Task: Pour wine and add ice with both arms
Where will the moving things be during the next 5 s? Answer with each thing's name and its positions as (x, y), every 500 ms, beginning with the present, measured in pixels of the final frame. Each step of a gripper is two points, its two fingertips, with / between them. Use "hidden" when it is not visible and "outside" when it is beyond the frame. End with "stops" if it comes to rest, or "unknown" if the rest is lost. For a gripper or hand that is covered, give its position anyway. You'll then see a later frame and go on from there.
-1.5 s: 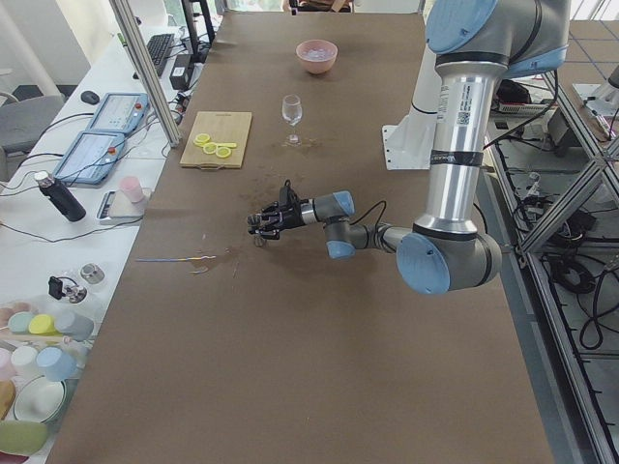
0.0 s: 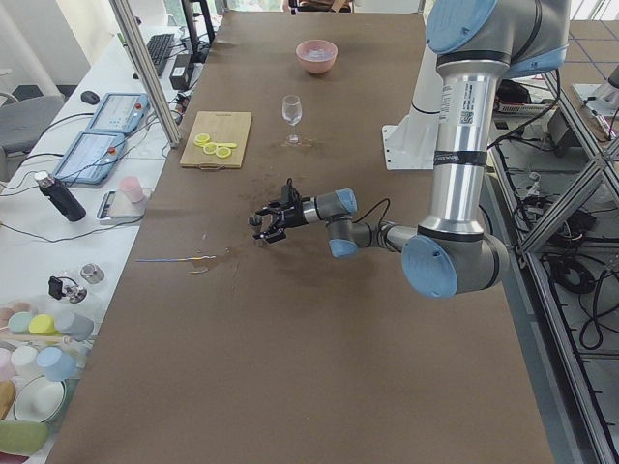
robot's left gripper: (255, 236)/(258, 215) (261, 231)/(265, 209) (266, 214)/(270, 193) (262, 208)/(266, 187) (254, 227)/(258, 202) (250, 234)/(254, 210) (246, 251)/(249, 227) (244, 245)/(246, 220) (243, 238)/(243, 211) stops
robot's right gripper: (293, 17)/(295, 11) (293, 17)/(294, 10) (291, 16)/(293, 9) (289, 15)/(291, 8) (301, 25)/(300, 18) (307, 35)/(304, 27) (312, 44)/(307, 36) (313, 51)/(307, 42) (313, 56)/(308, 47) (315, 60)/(310, 51) (315, 60)/(310, 53)

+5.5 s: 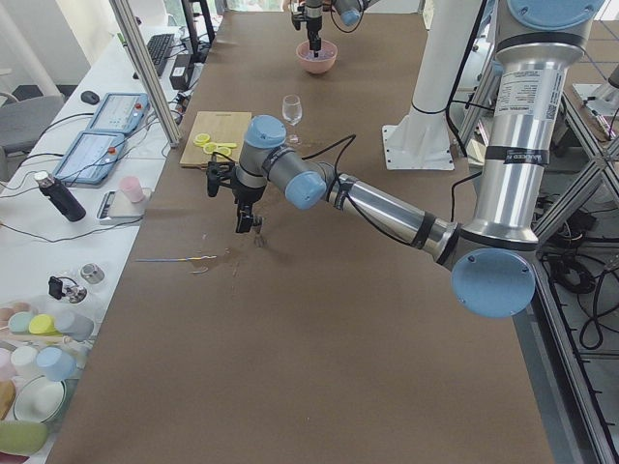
clear ice cube: (315, 55) (314, 54) (313, 52) (311, 50) (304, 46) (297, 53) (290, 59) (289, 69) (289, 80) (290, 91) (291, 106)
robot's left gripper: (239, 232)/(238, 205) (239, 232)/(238, 205) (239, 231)/(238, 205) (234, 228)/(234, 202) (219, 238)/(231, 214) (224, 250)/(238, 226) (220, 262)/(233, 237) (219, 269)/(231, 244) stops
robot's right gripper: (315, 60)/(311, 53) (315, 60)/(311, 54) (313, 58)/(312, 56) (310, 53)/(308, 51) (303, 48)/(302, 47) (291, 47)/(290, 45) (285, 57)/(286, 57) (290, 76)/(291, 75) (290, 85)/(291, 85) (289, 93)/(290, 92) (291, 96)/(291, 95)

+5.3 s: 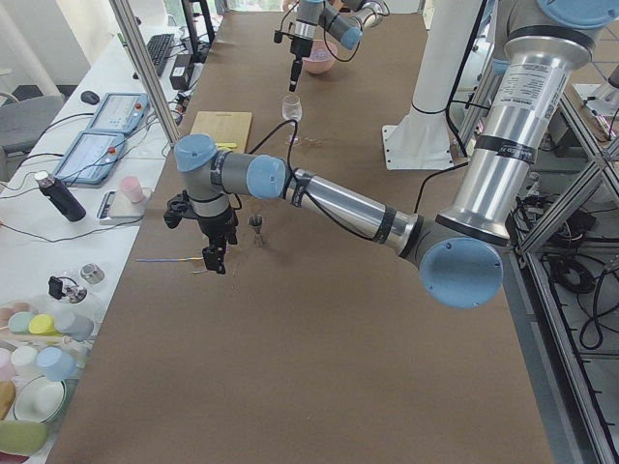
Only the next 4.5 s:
robot's left gripper: (222, 272)/(234, 246) (220, 273)/(232, 246) (218, 282)/(231, 254) (235, 319)/(247, 286) (262, 353)/(271, 317) (268, 360)/(276, 324) stops
robot's right gripper: (290, 94)/(291, 91) (287, 75)/(285, 69) (288, 48)/(284, 40) (295, 32)/(292, 23) (299, 26)/(297, 18) (300, 19)/(300, 12) (301, 14)/(303, 7) (301, 9)/(303, 3) stops

